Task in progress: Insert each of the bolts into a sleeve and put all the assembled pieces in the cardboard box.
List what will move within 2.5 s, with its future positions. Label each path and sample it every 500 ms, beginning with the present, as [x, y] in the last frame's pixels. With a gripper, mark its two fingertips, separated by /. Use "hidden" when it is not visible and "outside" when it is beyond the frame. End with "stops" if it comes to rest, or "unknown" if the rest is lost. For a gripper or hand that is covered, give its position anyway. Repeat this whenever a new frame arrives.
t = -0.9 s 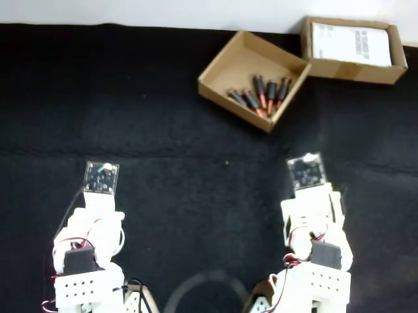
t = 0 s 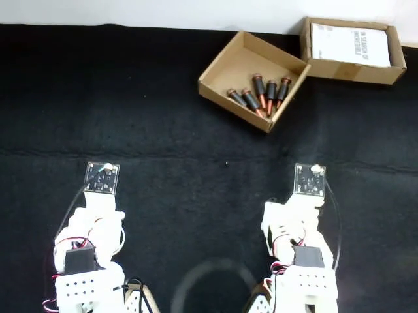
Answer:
right gripper: [294, 206]/[286, 205] [295, 207]/[287, 206] [293, 217]/[285, 216] [291, 223]/[283, 222] stops

